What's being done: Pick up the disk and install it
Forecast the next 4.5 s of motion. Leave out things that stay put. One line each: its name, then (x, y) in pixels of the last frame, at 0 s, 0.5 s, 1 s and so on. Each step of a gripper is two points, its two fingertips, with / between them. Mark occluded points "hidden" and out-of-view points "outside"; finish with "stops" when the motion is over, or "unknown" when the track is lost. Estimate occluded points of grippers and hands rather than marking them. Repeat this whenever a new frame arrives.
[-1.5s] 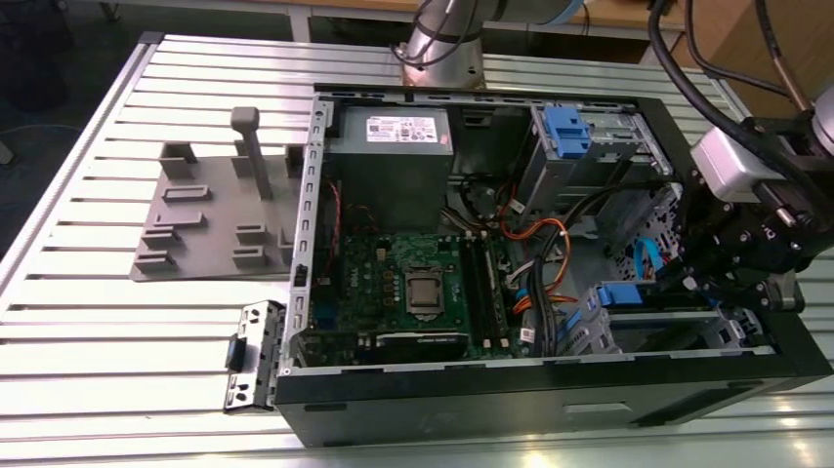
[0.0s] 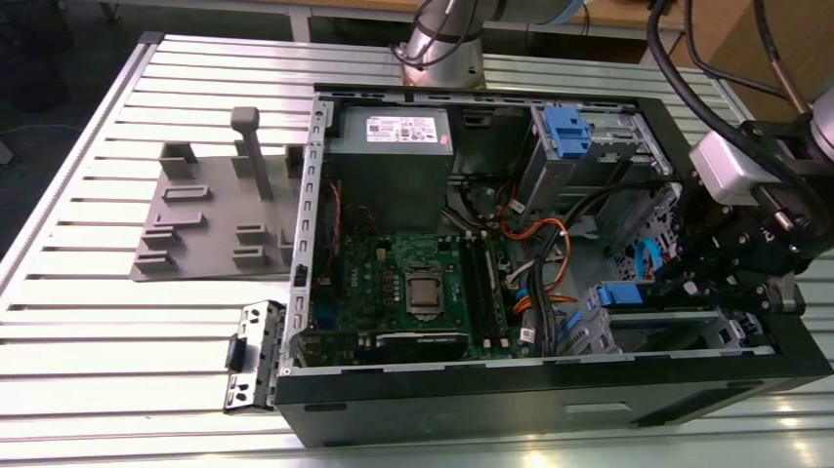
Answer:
gripper: (674, 279)/(680, 293) (683, 270)/(690, 284) (685, 268)/(692, 282) (683, 279)/(683, 279) (681, 281)/(681, 281) (681, 283)/(681, 283) (680, 285)/(680, 285) (681, 284)/(681, 285) (692, 277)/(692, 278) (704, 268)/(704, 268)

